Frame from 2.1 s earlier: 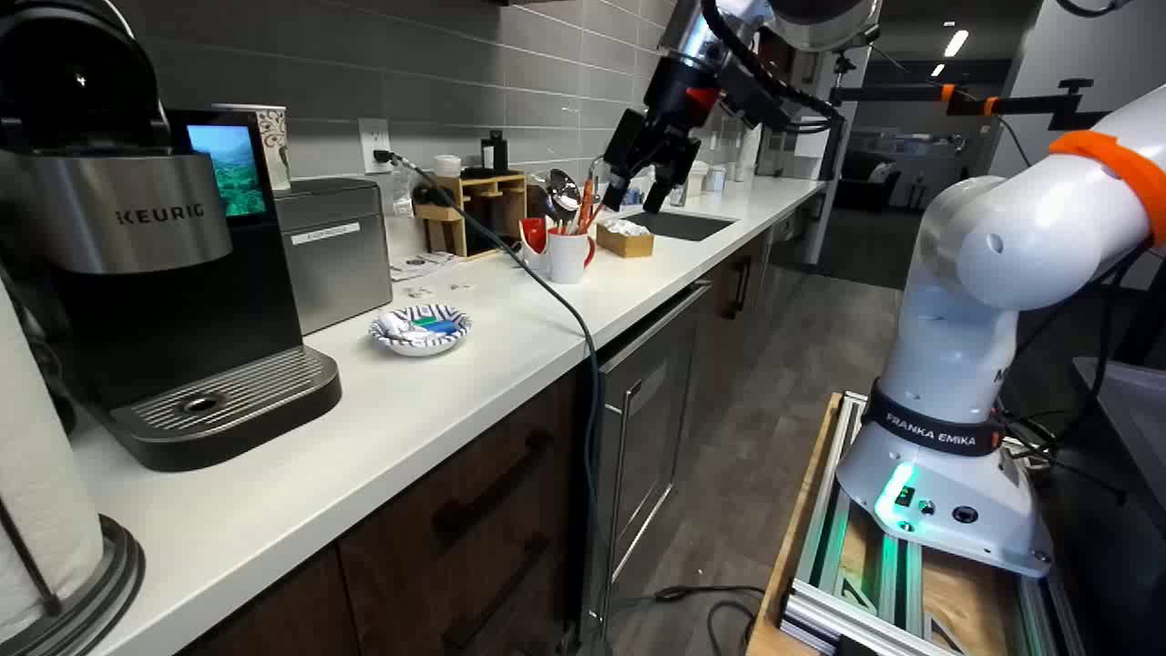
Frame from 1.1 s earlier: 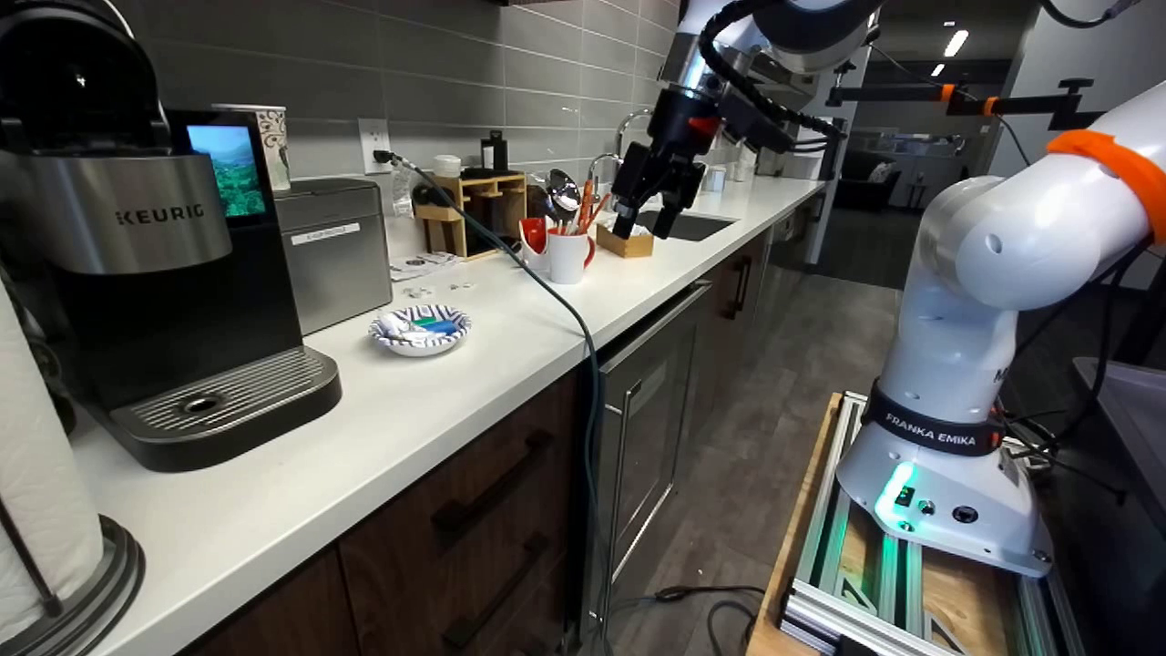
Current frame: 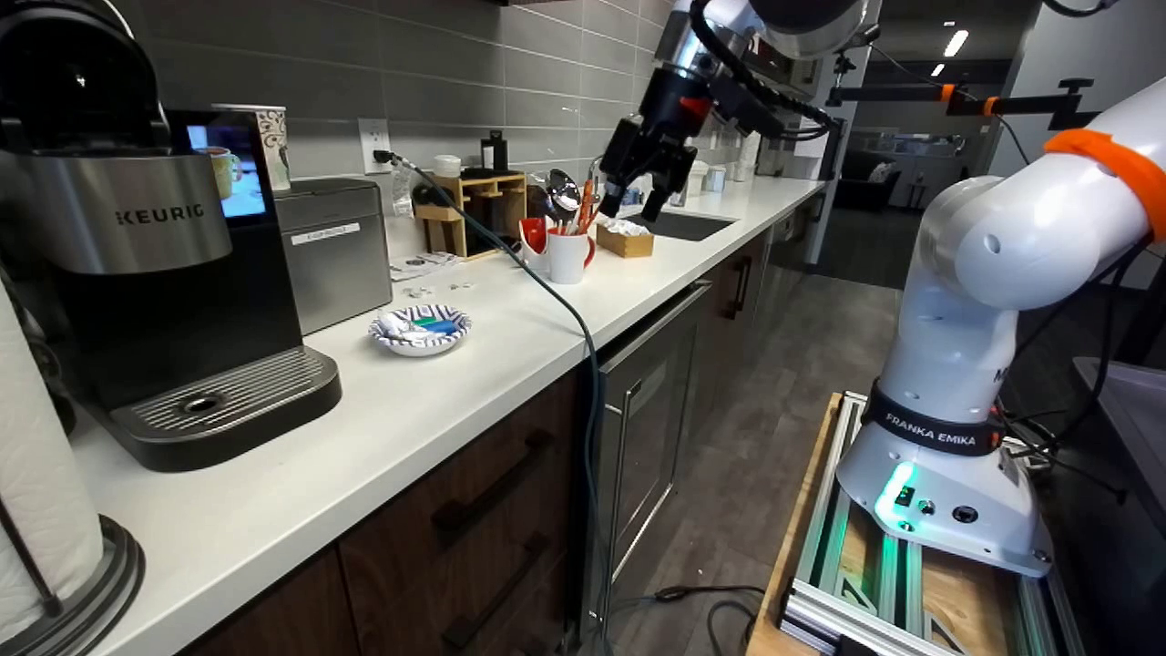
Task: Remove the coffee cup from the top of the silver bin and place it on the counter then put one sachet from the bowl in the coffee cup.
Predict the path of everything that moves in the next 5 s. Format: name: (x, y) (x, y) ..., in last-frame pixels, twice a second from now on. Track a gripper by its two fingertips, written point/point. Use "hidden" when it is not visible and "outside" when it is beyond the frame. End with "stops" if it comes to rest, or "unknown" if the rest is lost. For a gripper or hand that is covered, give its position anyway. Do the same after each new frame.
patterned paper coffee cup: (257, 148) (257, 148) (257, 148) (257, 148) (257, 148) (257, 148) (257, 148) (257, 148) (257, 148) (257, 148) (280, 141)
gripper: (644, 221)/(607, 219) (552, 143)/(504, 114) (441, 76)/(381, 28) (429, 76)/(368, 28) (407, 70)/(345, 24) (355, 86)/(291, 55) (324, 101)/(257, 76) (323, 115)/(265, 98) (307, 113)/(265, 98) (302, 120)/(263, 106) (286, 118)/(284, 117)

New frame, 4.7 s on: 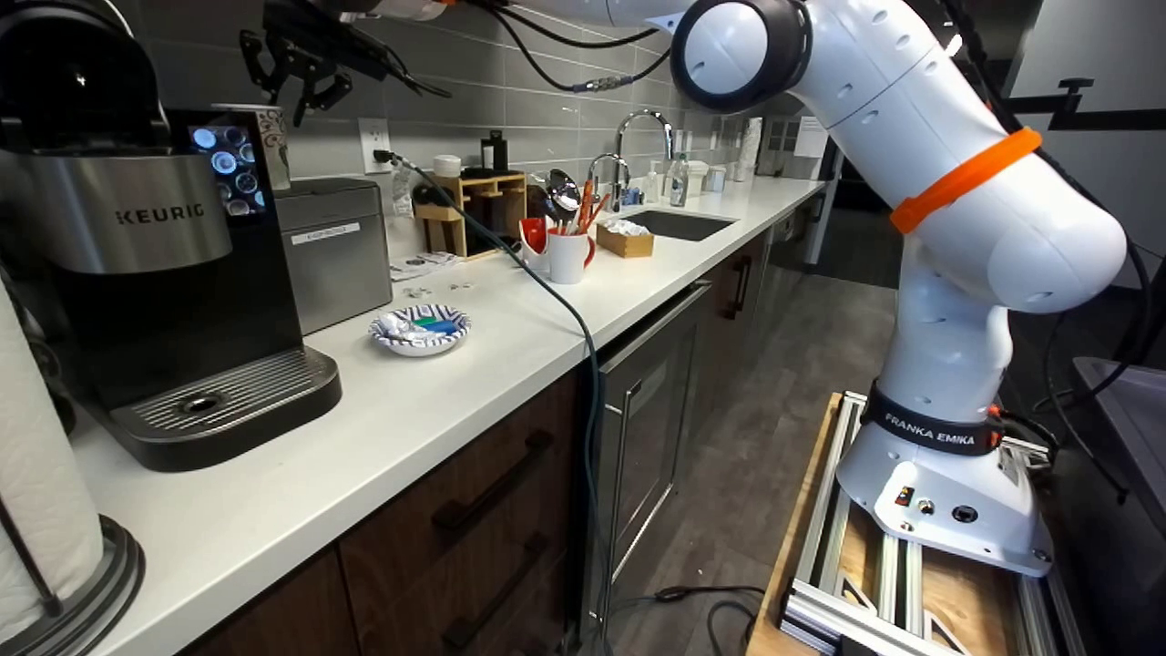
patterned paper coffee cup: (257, 148) (292, 138) (326, 128) (361, 121) (402, 154) (435, 173) (465, 190) (481, 234) (487, 265) (489, 275) (490, 279)
gripper: (296, 122)/(270, 114) (295, 113)/(292, 113) (347, 81)/(344, 80) (390, 98)/(388, 98) (440, 136)/(438, 136) (438, 131)/(435, 131) (474, 151)/(472, 150) (508, 215)/(506, 215) (510, 245)/(508, 245) (511, 252)/(496, 247) (531, 199)/(488, 189)

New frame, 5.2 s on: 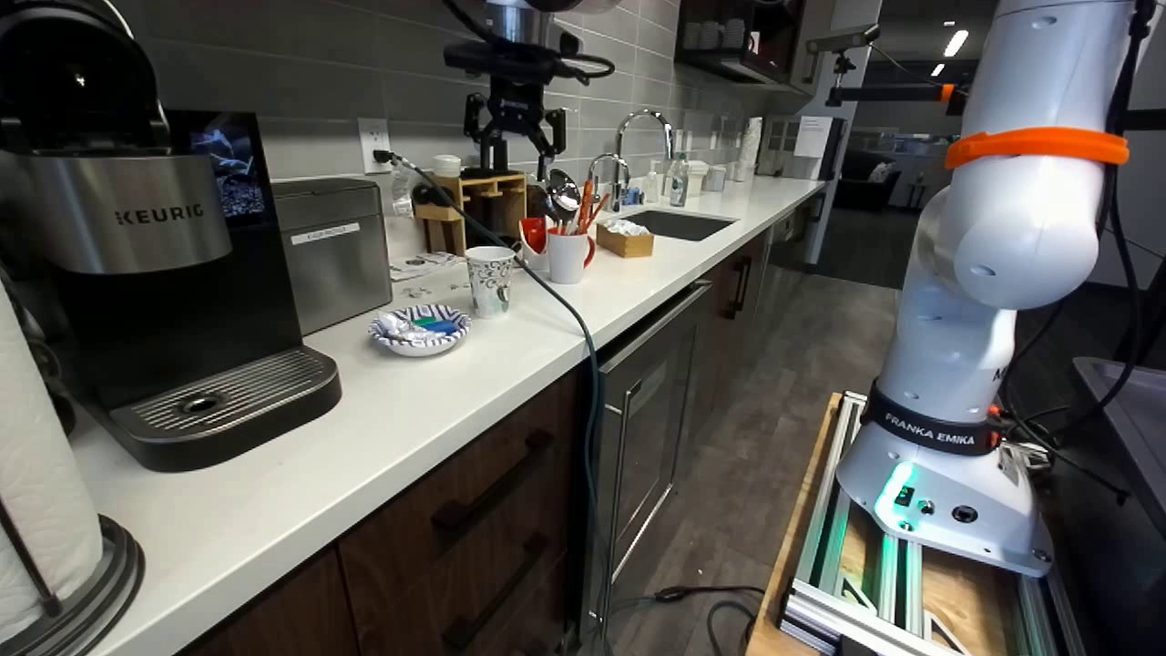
gripper: (539, 179)/(487, 169) (506, 200)/(441, 191) (505, 259)/(443, 267) (484, 273)/(424, 289) (478, 272)/(418, 288) (469, 300)/(414, 315) (455, 315)/(399, 331) (435, 335)/(411, 341) (422, 337)/(421, 337) (449, 305)/(421, 317) (460, 288)/(417, 308)

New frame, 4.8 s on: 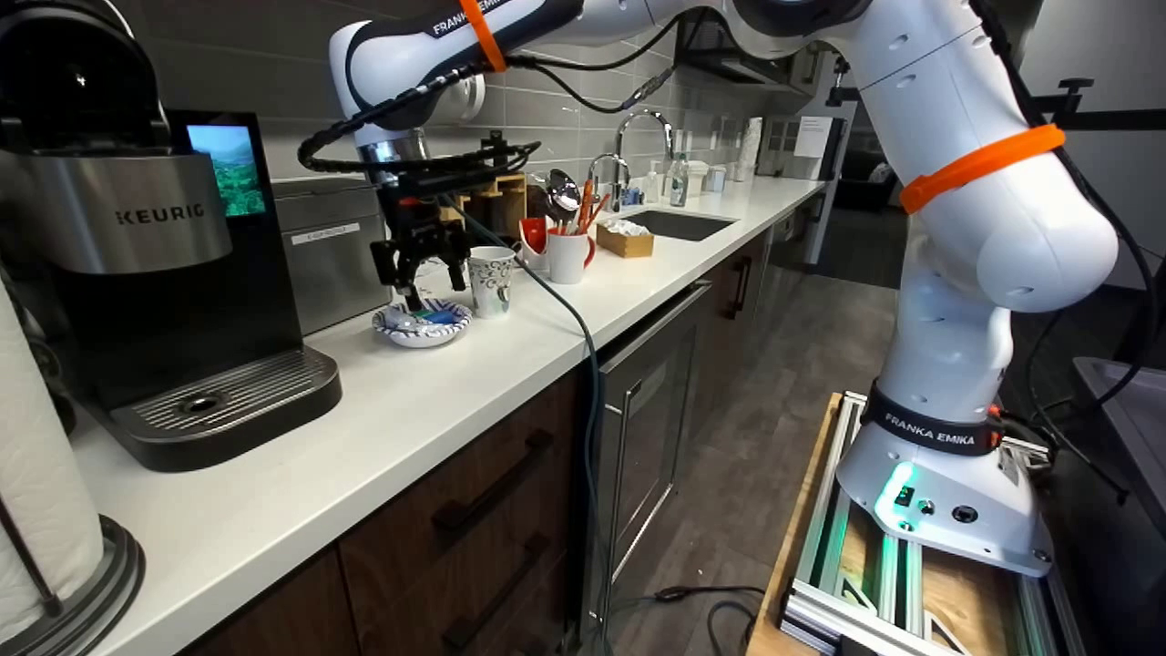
white sachet: (404, 323) (405, 323) (406, 323) (397, 323) (392, 323) (392, 323) (392, 323) (394, 323) (405, 318) (410, 303) (430, 269)
gripper: (459, 291)/(421, 310) (454, 289)/(408, 308) (451, 306)/(411, 322) (427, 324)/(414, 329) (414, 318)/(413, 318) (413, 294)/(399, 298) (428, 302)/(383, 318) (427, 301)/(376, 319) (420, 318)/(400, 326) (414, 313)/(411, 314) (416, 268)/(413, 269)

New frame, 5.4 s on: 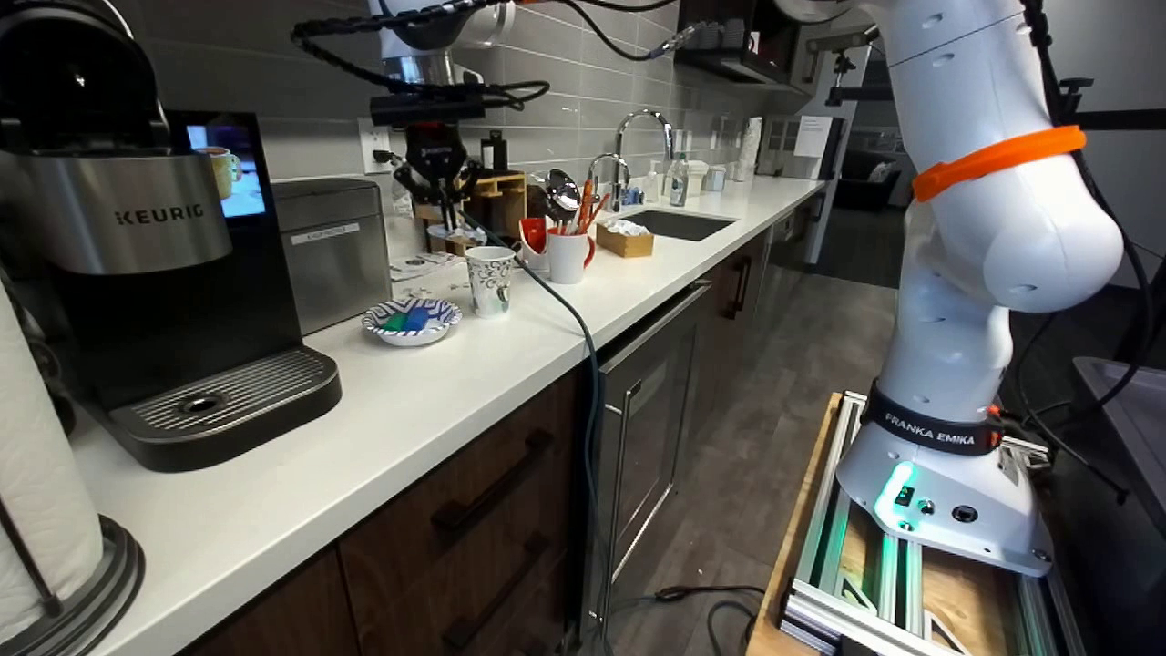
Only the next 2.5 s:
white sachet: (459, 233) (493, 233) (497, 238) (494, 240) hidden hidden
gripper: (453, 228)/(450, 228) (488, 225)/(485, 226) (492, 232)/(489, 233) (486, 235)/(483, 235) (483, 235)/(473, 236) (500, 237)/(462, 238)

